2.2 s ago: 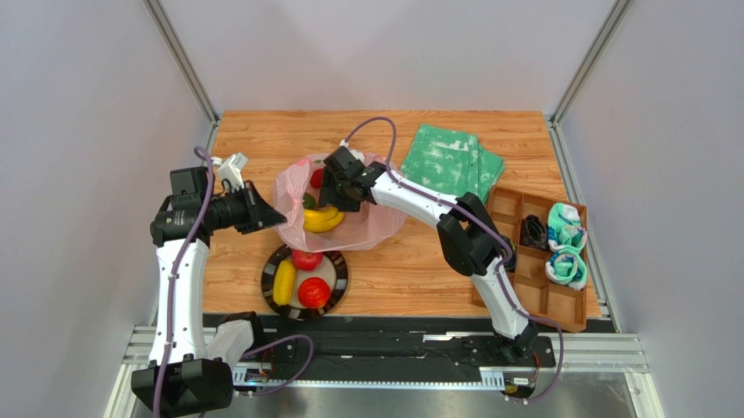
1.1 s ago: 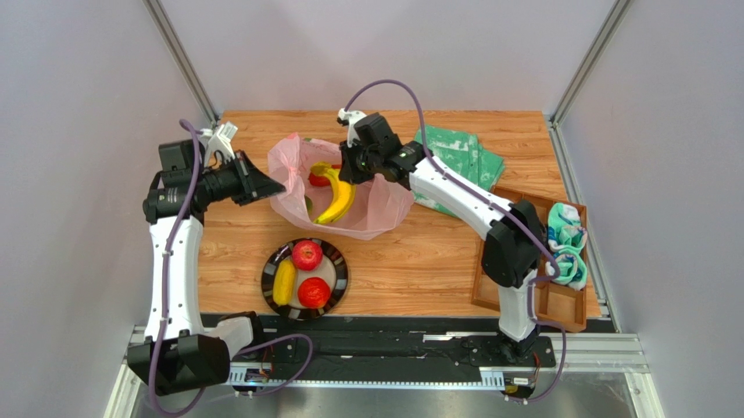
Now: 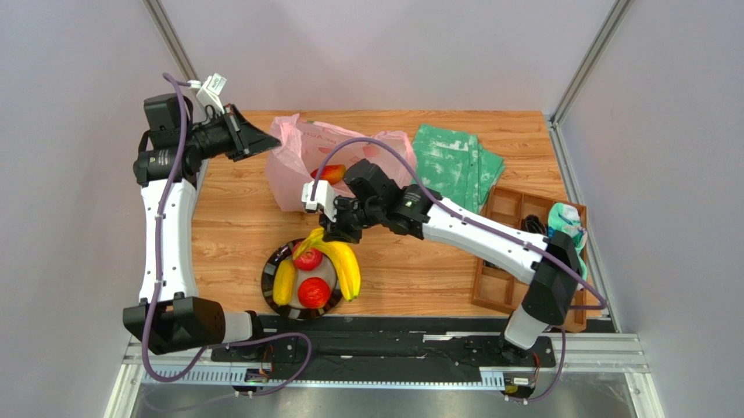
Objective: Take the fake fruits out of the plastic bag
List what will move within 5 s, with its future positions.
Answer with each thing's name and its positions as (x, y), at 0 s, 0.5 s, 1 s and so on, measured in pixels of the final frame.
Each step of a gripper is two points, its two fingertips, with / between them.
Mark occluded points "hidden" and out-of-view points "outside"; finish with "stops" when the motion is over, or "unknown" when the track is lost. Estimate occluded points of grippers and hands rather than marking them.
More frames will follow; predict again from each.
pink plastic bag: (337, 165) (341, 172) (342, 171) (341, 170) (335, 176) (335, 189) (331, 174) (333, 138) (349, 159) (360, 192) (355, 190)
yellow banana bunch: (336, 260) (328, 243) (321, 248) (317, 260) stops
yellow-green round fruit: hidden hidden hidden hidden hidden (307, 203) hidden (316, 137) (333, 162) (349, 191) (351, 200)
red-orange mango: (329, 175) hidden (328, 178) (327, 179) (328, 179) (326, 180) (328, 177) (335, 157) (354, 162) hidden hidden
dark purple round fruit: hidden (365, 172) (365, 172) (365, 172) hidden (366, 175) (367, 173) (365, 152) hidden hidden hidden
robot's left gripper: (280, 141)/(280, 141) (282, 153)/(282, 153) (283, 158)/(283, 158) (283, 158)/(283, 158) (282, 165)/(282, 165) (283, 186)/(283, 186) (279, 153)/(279, 153) (271, 77)/(271, 77) (293, 188)/(293, 188) (298, 194)/(298, 194) (300, 202)/(300, 202)
robot's right gripper: (325, 237)/(325, 236) (321, 221)/(321, 219) (311, 228)/(311, 227) (306, 245)/(306, 237) (305, 229)/(308, 204) (339, 151)/(352, 120) (367, 147)/(370, 139) (386, 71)/(386, 71) (408, 140)/(409, 139) (367, 185)/(375, 167) (345, 206)/(361, 192)

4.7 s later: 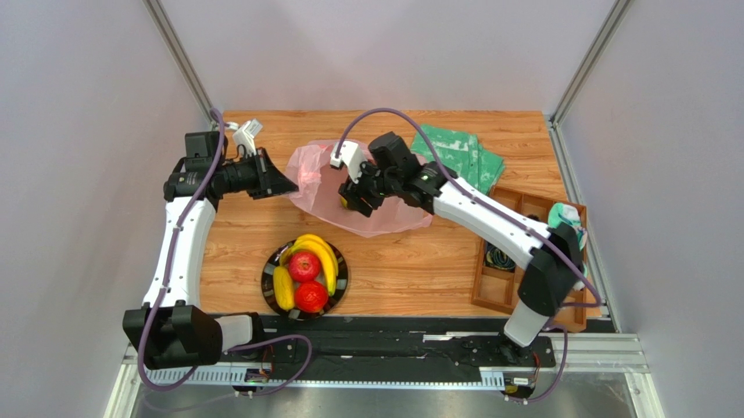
pink plastic bag: (358, 189) (352, 191) (348, 190) (346, 187) (349, 187) (347, 181) (346, 180) (346, 180) (346, 180) (346, 183) (338, 194)
yellow-green round fruit: (351, 199) (352, 202) (350, 203) (350, 199) (350, 193) (342, 249) (323, 272) (311, 277) stops
robot's left gripper: (299, 188)/(299, 188) (301, 210)/(301, 210) (302, 217)/(302, 217) (302, 217)/(302, 217) (300, 198)/(300, 198) (291, 189)/(291, 189) (288, 191)/(288, 191) (288, 193)/(288, 193) (288, 193)/(288, 193) (289, 199)/(289, 199) (284, 213)/(284, 213)
robot's right gripper: (350, 205)/(359, 187) (337, 203)/(360, 188) (337, 204)/(363, 192) (342, 201)/(358, 192) (348, 195)/(362, 180) (340, 270)/(343, 249) (321, 275)/(322, 254) (318, 287)/(318, 261) (319, 271)/(321, 241) (355, 175)/(366, 167) (341, 208)/(351, 201)

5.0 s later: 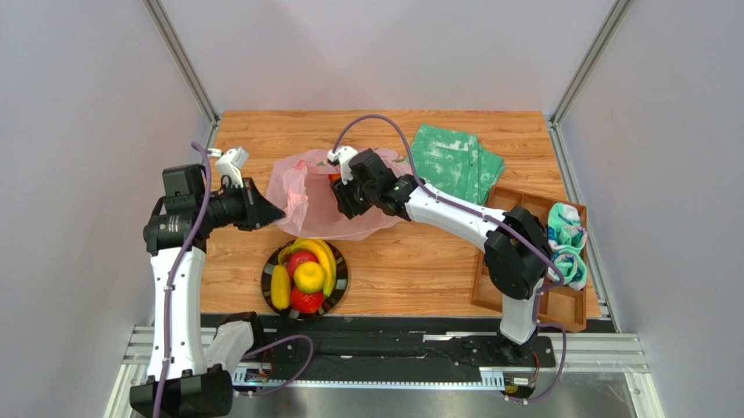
pink plastic bag: (338, 194) (329, 196) (323, 198) (316, 199) (312, 198) (308, 205) (306, 210) (314, 207) (319, 206) (318, 200) (317, 186)
red-orange mango: (338, 179) hidden (320, 200) hidden (291, 194) (294, 196) hidden hidden hidden hidden (329, 181)
robot's left gripper: (284, 213)/(284, 213) (287, 237)/(287, 237) (289, 243)/(289, 243) (290, 246)/(290, 246) (282, 231)/(282, 231) (245, 195)/(274, 202) (298, 172)/(317, 187) (334, 205)/(349, 220) (284, 200)/(308, 213) (299, 194)/(326, 201) (299, 186)/(325, 193)
robot's right gripper: (341, 208)/(351, 201) (330, 203)/(353, 190) (314, 204)/(340, 190) (306, 212)/(325, 199) (326, 212)/(326, 212) (322, 185)/(339, 164) (367, 180)/(390, 156) (388, 173)/(388, 172) (372, 200)/(372, 200) (367, 234)/(367, 234) (344, 180)/(344, 179)

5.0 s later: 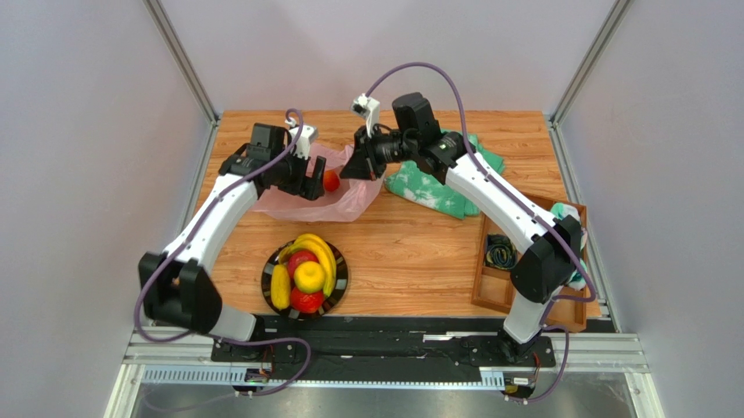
pink plastic bag: (317, 186) (305, 186) (312, 186) (311, 194) (313, 203) (318, 205) (330, 204) (338, 199) (346, 192) (350, 189) (352, 189)
red-orange mango: (329, 181) hidden (343, 186) (334, 190) (330, 207) (328, 210) (334, 198) (345, 195) (351, 191) (355, 186) (358, 184)
dark purple round fruit: hidden hidden hidden hidden hidden (346, 214) (355, 209) (363, 206) stops
robot's left gripper: (300, 184)/(325, 193) (316, 195)/(334, 212) (335, 204)/(357, 212) (340, 205)/(361, 209) (331, 210)/(347, 226) (322, 213)/(342, 229) (325, 207)/(349, 213) (339, 210)/(361, 205) (348, 184)/(370, 182) (346, 188)/(364, 189) (359, 183)/(362, 184)
robot's right gripper: (342, 175)/(342, 175) (329, 192)/(329, 192) (352, 217)/(352, 217) (374, 218)/(374, 218) (370, 199)/(370, 199) (369, 175)/(370, 174) (388, 236)/(388, 236) (397, 246)/(397, 245) stops

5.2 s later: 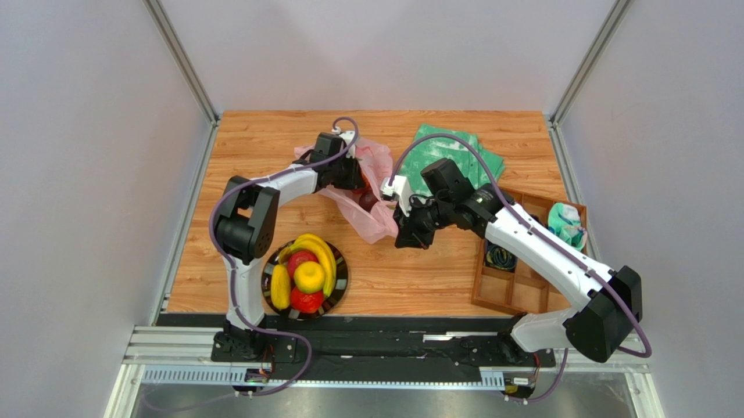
pink plastic bag: (352, 189) (346, 189) (339, 188) (339, 180) (335, 176) (336, 178) (336, 180) (330, 184) (325, 187) (326, 184) (326, 176)
yellow-green round fruit: (309, 276) (309, 276) (309, 276) (309, 276) (309, 276) (309, 276) (309, 276) (318, 281) (328, 287) stops
red-orange mango: (359, 183) (353, 175) (336, 178) (287, 206) (257, 243) (270, 265) (281, 271) (285, 273) (286, 276) stops
robot's left gripper: (357, 183)/(363, 184) (348, 180)/(355, 182) (328, 187)/(336, 192) (273, 222)/(285, 228) (256, 267)/(267, 261) (258, 274)/(270, 267) (272, 281)/(284, 277) (277, 284)/(289, 280) (272, 286)/(295, 277) (272, 282)/(297, 273) (287, 195)/(306, 191)
robot's right gripper: (396, 245)/(396, 245) (397, 235)/(398, 235) (393, 166)/(393, 166) (402, 160)/(403, 160) (406, 160)/(406, 160) (406, 162)/(406, 162) (405, 165)/(405, 164) (396, 169)/(396, 169) (391, 171)/(392, 171) (392, 172)/(392, 171) (387, 164)/(387, 164)

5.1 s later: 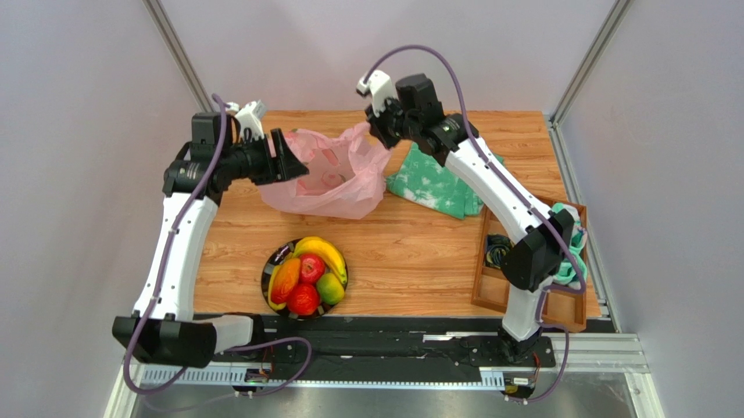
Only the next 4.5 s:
pink plastic bag: (327, 173) (309, 171) (317, 189) (316, 186) (323, 195) (332, 190) (338, 185) (332, 192) (313, 202) (299, 210)
robot's left gripper: (290, 173)/(308, 170) (287, 142)/(305, 141) (317, 184)/(329, 186) (276, 181)/(308, 189) (263, 203)/(293, 211) (295, 178)/(295, 178) (303, 174)/(303, 174) (306, 200)/(306, 200) (295, 224)/(295, 224) (297, 235)/(297, 235)
robot's right gripper: (372, 134)/(373, 133) (343, 130)/(344, 129) (374, 200)/(374, 199) (371, 177)/(373, 175) (370, 184)/(382, 168) (339, 200)/(347, 192) (331, 205)/(353, 201) (314, 200)/(346, 194) (317, 195)/(346, 185) (300, 213)/(324, 198)

